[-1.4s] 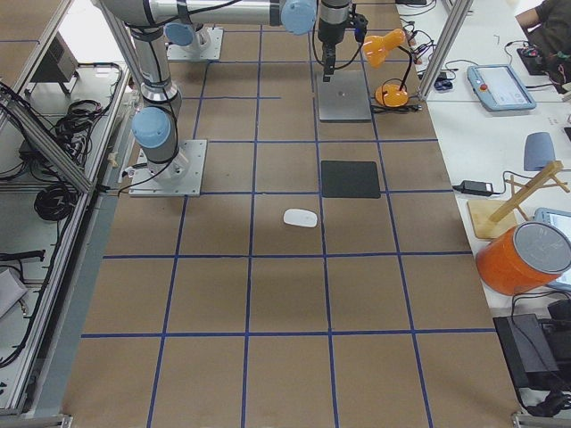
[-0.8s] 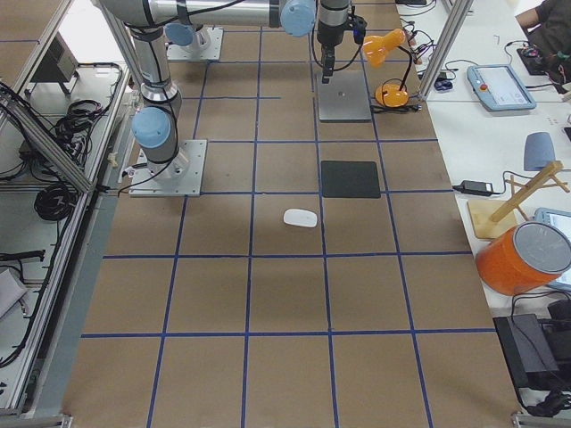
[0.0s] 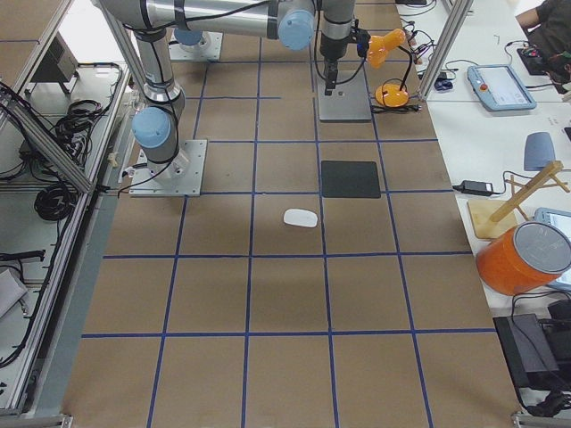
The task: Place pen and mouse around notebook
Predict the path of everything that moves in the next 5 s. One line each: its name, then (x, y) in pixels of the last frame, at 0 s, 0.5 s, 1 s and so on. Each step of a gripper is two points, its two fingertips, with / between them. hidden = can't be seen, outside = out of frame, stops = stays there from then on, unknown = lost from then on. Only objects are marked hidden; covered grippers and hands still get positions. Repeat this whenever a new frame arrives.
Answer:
white computer mouse: (300, 218) (300, 218) (300, 218) (300, 218) (300, 218) (310, 206) (322, 192) (338, 176) (355, 161) (352, 168) (350, 174)
pink pen: hidden (289, 18) (289, 18) (289, 18) (289, 18) (294, 21) (299, 25) (303, 35) (303, 56) (296, 79) (292, 95)
left gripper: outside (299, 12)/(299, 8) (293, 21)/(293, 16) (292, 22)/(292, 17) (293, 21)/(293, 17) (299, 22)/(298, 19) (305, 24)/(303, 22) (309, 32)/(305, 31) (307, 52)/(302, 52) (301, 74)/(295, 74) (297, 84)/(290, 84)
right gripper: (328, 95)/(328, 88) (321, 172)/(321, 164) (304, 212)/(304, 203) (299, 222)/(300, 212) (299, 224)/(300, 214) (309, 213)/(310, 202) (321, 199)/(322, 188) (338, 182)/(338, 172) (357, 167)/(356, 157) (355, 174)/(354, 164) (353, 172)/(352, 163)

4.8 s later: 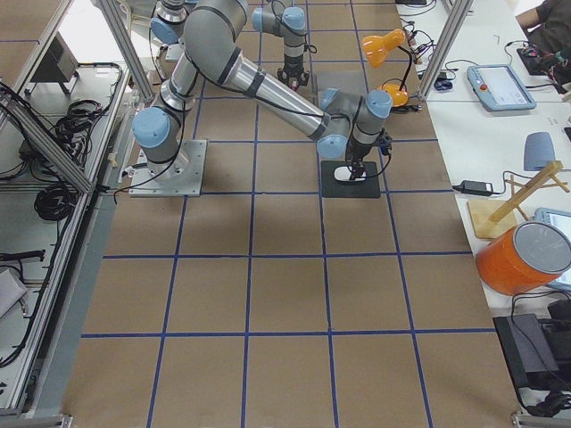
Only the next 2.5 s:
left gripper: (296, 89)/(290, 89) (299, 73)/(291, 73) (302, 57)/(293, 57) outside outside outside
right gripper: (353, 179)/(352, 169) (351, 157)/(351, 148) (348, 134)/(348, 126) (338, 114)/(338, 106) (328, 93)/(328, 86) (318, 73)/(318, 67)

